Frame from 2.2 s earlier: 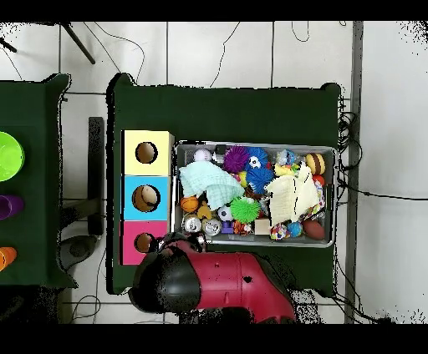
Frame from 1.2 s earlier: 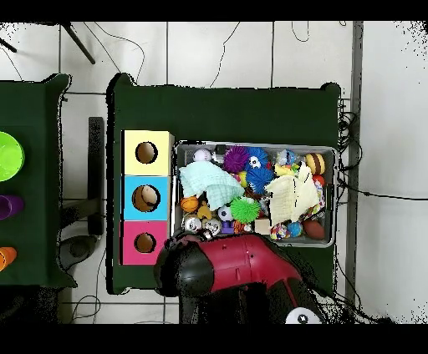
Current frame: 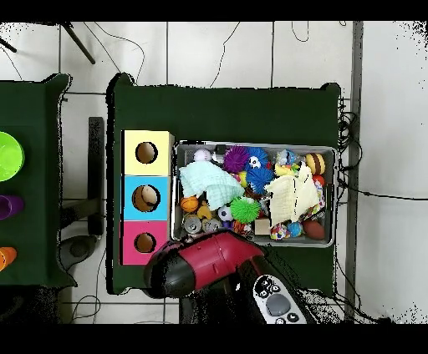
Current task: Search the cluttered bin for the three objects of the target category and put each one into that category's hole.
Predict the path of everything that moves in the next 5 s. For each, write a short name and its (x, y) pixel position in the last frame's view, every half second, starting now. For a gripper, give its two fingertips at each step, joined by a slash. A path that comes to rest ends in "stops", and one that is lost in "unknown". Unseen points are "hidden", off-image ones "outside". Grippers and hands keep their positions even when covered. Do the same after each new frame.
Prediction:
gripper: (173, 249)/(185, 242) (175, 256)/(187, 247) (181, 255)/(192, 247) (184, 248)/(195, 240) (184, 240)/(195, 233) (183, 231)/(194, 224) (183, 220)/(194, 212) (181, 210)/(192, 204) (180, 206)/(191, 200) (186, 205)/(197, 198) (188, 203)/(199, 197)

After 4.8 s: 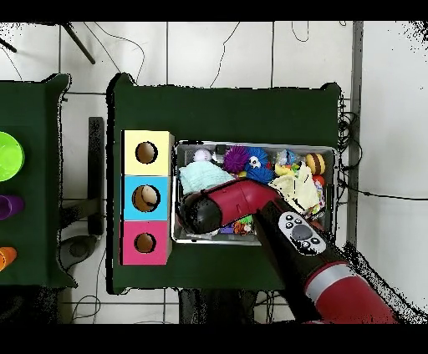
gripper: (187, 203)/(198, 197) (189, 203)/(200, 197) (193, 204)/(204, 197) (198, 205)/(209, 198) (199, 209)/(209, 201) (199, 212)/(209, 204) (200, 212)/(210, 204) (201, 211)/(210, 204) (205, 207)/(205, 207) (206, 207)/(206, 207) (210, 205)/(210, 205)

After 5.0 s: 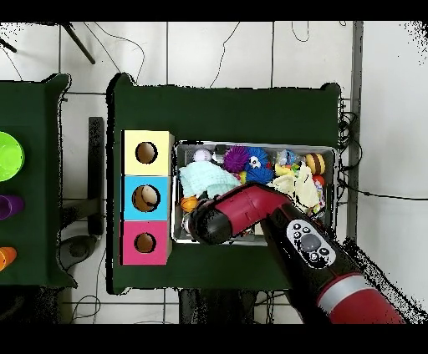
gripper: (210, 205)/(210, 205) (212, 204)/(212, 204) (211, 202)/(211, 202) (211, 201)/(211, 201) (210, 201)/(210, 201) (208, 202)/(208, 202) (206, 200)/(206, 200) (203, 200)/(203, 200) (198, 208)/(198, 208) (185, 220)/(185, 220) (176, 235)/(176, 235)

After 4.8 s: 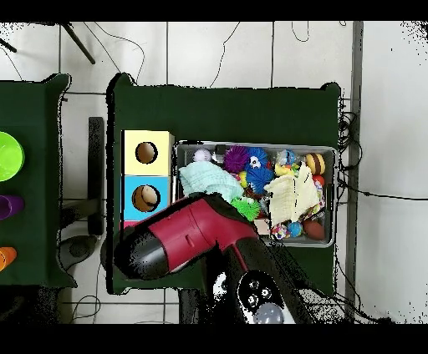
gripper: (179, 229)/(179, 229) (172, 242)/(172, 242) (165, 249)/(165, 249) (160, 253)/(160, 253) (155, 253)/(155, 253) (151, 255)/(151, 255) (149, 257)/(149, 257) (148, 258)/(148, 258) (147, 260)/(147, 260) (144, 264)/(144, 264) (140, 267)/(140, 267)

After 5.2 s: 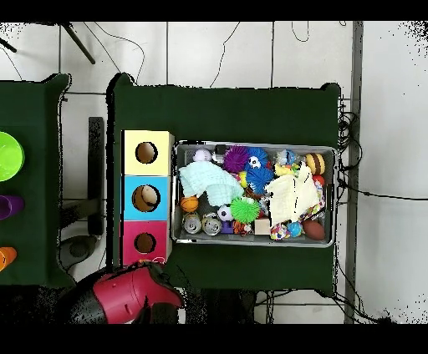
gripper: (140, 267)/(140, 267) (141, 267)/(141, 267) (140, 265)/(140, 265) (135, 259)/(135, 259) (130, 251)/(130, 251) (128, 246)/(128, 246) (132, 247)/(132, 247) (141, 245)/(141, 245) (142, 241)/(142, 241) (141, 241)/(141, 241) (136, 240)/(136, 240)

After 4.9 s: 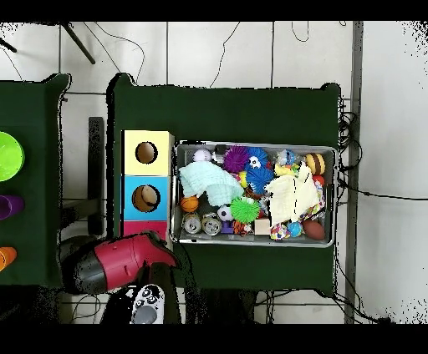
gripper: (136, 240)/(136, 240) (136, 240)/(136, 240) (136, 240)/(142, 238) (134, 241)/(146, 235) (134, 241)/(147, 235) (133, 241)/(145, 235) (131, 240)/(143, 234) (131, 237)/(144, 231) (135, 233)/(148, 227) (138, 232)/(151, 227) (138, 238)/(151, 232)

